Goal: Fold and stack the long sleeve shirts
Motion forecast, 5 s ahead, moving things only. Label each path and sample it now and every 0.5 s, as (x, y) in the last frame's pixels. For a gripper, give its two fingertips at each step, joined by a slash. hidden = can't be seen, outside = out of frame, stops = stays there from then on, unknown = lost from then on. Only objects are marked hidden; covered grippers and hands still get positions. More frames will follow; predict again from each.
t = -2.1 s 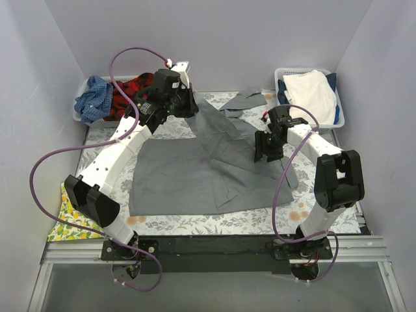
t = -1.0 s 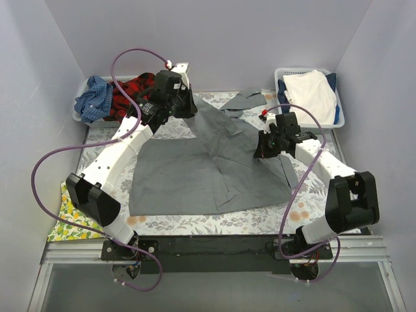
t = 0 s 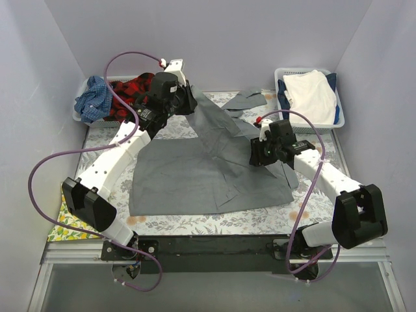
robot's left gripper: (195, 102)/(197, 102) (201, 101)/(204, 101) (205, 97)/(207, 97) (205, 96)/(208, 96) (199, 115)/(210, 116) (209, 131)/(224, 130) (207, 138)/(223, 136) (208, 138)/(223, 136) (206, 138)/(217, 137) (207, 134)/(215, 133) (211, 135)/(213, 135)
robot's right gripper: (250, 162)/(257, 160) (249, 157)/(256, 155) (243, 162)/(251, 159) (236, 173)/(241, 171) (236, 168)/(242, 167) (244, 156)/(251, 155) (249, 153)/(256, 152) stops

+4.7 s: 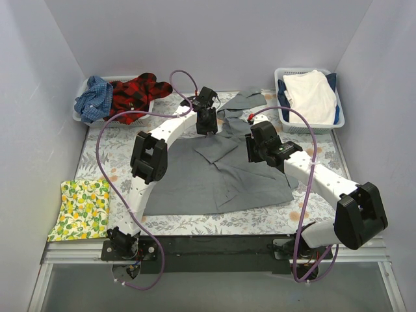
robot's left gripper: (208, 134)/(215, 133) (211, 135)/(212, 135) (200, 138)/(201, 138) (177, 165)/(179, 165) (157, 163)/(159, 163) (155, 173)/(160, 171) (146, 184)/(161, 176) (149, 186)/(168, 176) (160, 182)/(174, 177) (168, 181)/(169, 180) (151, 178)/(169, 173)
robot's right gripper: (250, 154)/(256, 153) (250, 154)/(257, 153) (256, 151)/(262, 150) (253, 151)/(259, 150) (240, 166)/(245, 165) (242, 169)/(247, 168) (239, 172)/(243, 171) (245, 181)/(249, 180) stops

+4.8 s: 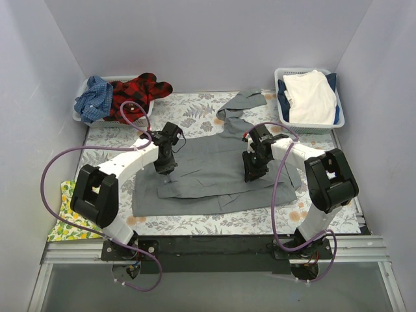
robot's left gripper: (165, 173)/(167, 173) (155, 176)/(173, 171) (153, 189)/(171, 184) (155, 179)/(167, 174) (160, 182)/(170, 179) (167, 181)/(169, 181) (161, 179)/(163, 179) (149, 192)/(161, 188) (159, 174)/(174, 169) (160, 190)/(176, 186) (159, 195)/(175, 191)
robot's right gripper: (246, 180)/(251, 179) (248, 179)/(252, 179) (249, 179)/(253, 179) (249, 179)/(253, 179) (249, 179)/(253, 179) (249, 179)/(254, 178) (249, 179)/(254, 178) (249, 179)/(253, 178) (251, 163)/(259, 162) (255, 179)/(262, 179) (256, 189)/(264, 189)

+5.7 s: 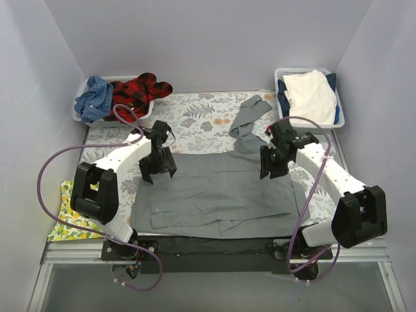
robot's left gripper: (152, 183)/(170, 177) (144, 161)/(159, 155) (148, 152)/(160, 147) (151, 152)/(160, 149) (152, 155)/(164, 151) (157, 156)/(159, 155) (157, 153)/(158, 153) (156, 152)/(158, 152) (156, 149)/(157, 149) (154, 147)/(155, 146) (151, 145)/(153, 145)
robot's right gripper: (261, 177)/(270, 178) (259, 152)/(268, 153) (257, 139)/(266, 139) (256, 139)/(265, 139) (256, 140)/(264, 140) (256, 140)/(264, 140) (254, 140)/(265, 139) (249, 133)/(257, 132) (253, 134)/(253, 134) (256, 117)/(256, 117) (261, 139)/(261, 139)

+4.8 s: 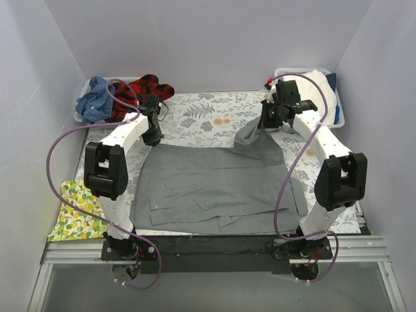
grey long sleeve shirt: (220, 186) (218, 193) (218, 195) (218, 196) (219, 198) (219, 198) (219, 198) (219, 194) (219, 181) stops
robot's left gripper: (153, 145)/(154, 145) (149, 159)/(150, 159) (147, 159)/(148, 159) (145, 172)/(147, 171) (133, 179)/(149, 173) (145, 181)/(160, 174) (156, 186)/(172, 180) (157, 181)/(173, 177) (157, 169)/(173, 166) (145, 166)/(162, 162) (144, 176)/(161, 171)
robot's right gripper: (259, 126)/(259, 126) (263, 154)/(263, 154) (270, 170)/(270, 170) (272, 178)/(272, 178) (275, 186)/(275, 186) (276, 188)/(282, 189) (271, 180)/(279, 181) (266, 184)/(273, 186) (265, 164)/(272, 165) (267, 129)/(276, 131) (262, 133)/(273, 134)

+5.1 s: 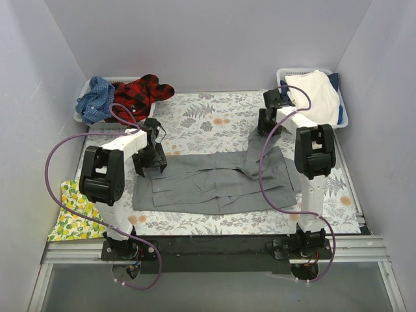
robot's left gripper: (144, 176)/(161, 171) (145, 173)/(161, 168) (147, 164)/(163, 159) (141, 160)/(158, 152) (140, 164)/(157, 155) (154, 173)/(171, 165) (175, 192)/(190, 189) (176, 194)/(190, 192) (177, 194)/(186, 192) (181, 191)/(182, 191) (177, 145)/(178, 145)
robot's right gripper: (262, 134)/(273, 135) (268, 133)/(268, 133) (261, 109)/(261, 109) (217, 149)/(217, 149) (200, 178)/(206, 172) (223, 160)/(234, 155) (233, 159)/(244, 157) (236, 158)/(247, 156) (236, 157)/(248, 156) (240, 159)/(251, 157) (256, 149)/(268, 149)

